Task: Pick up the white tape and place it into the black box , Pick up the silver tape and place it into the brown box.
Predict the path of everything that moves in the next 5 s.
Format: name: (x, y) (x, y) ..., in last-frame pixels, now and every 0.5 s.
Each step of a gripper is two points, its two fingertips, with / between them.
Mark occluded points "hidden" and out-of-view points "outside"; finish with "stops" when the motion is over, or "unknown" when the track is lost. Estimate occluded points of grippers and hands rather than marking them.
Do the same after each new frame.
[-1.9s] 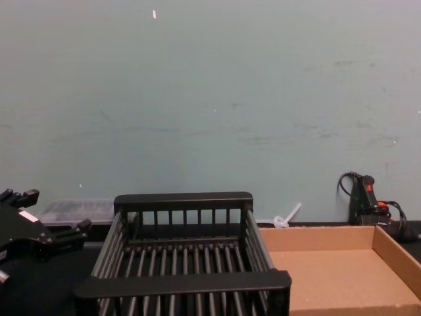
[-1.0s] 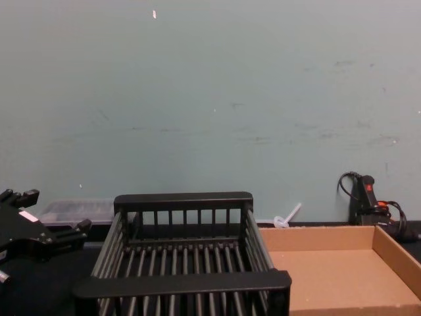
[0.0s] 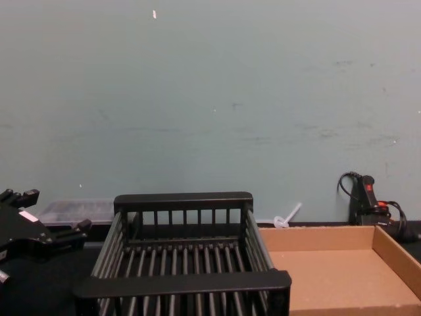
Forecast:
white tape roll: hidden hidden hidden (385, 312) (366, 284) (324, 243) (272, 223) (248, 228) (232, 238) (222, 251) (222, 266)
right gripper: outside outside outside (403, 295)/(407, 290) (380, 264)/(385, 260) (338, 224)/(342, 220) (286, 202)/(291, 199) (262, 198)/(268, 193) (244, 197)/(253, 191) (235, 197)/(249, 187) (238, 198)/(261, 182)

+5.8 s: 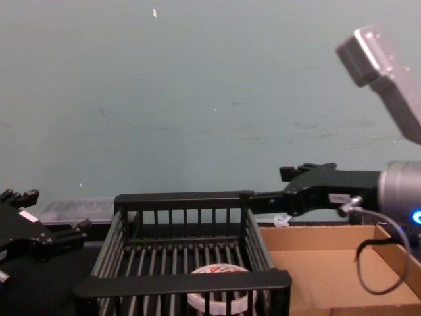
right gripper: (242, 199)/(282, 174) (295, 231)/(332, 200) (319, 300)/(353, 261) (367, 315)/(405, 306) outside outside outside outside outside outside outside

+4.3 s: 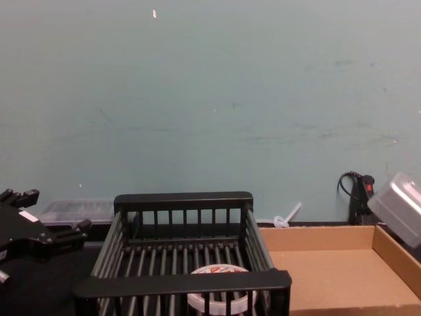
silver tape roll: hidden hidden hidden hidden hidden hidden (355, 282) (366, 250) (366, 246) (363, 286) (363, 286)
right gripper: outside outside outside outside outside outside (353, 264)/(362, 254) (367, 236)/(376, 228) (366, 231)/(375, 224) (363, 233)/(380, 222) (354, 238)/(387, 219)

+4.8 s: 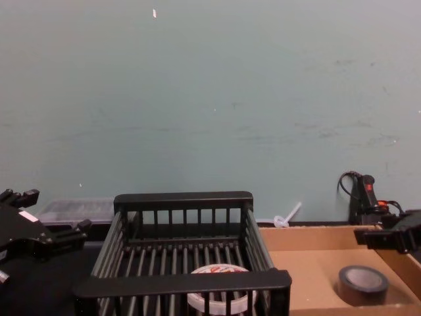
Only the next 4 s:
right gripper: (357, 236)/(384, 220) (351, 240)/(391, 217) (353, 233)/(393, 211) (363, 211)/(408, 181) (376, 218)/(419, 190) (381, 232)/(420, 208) stops

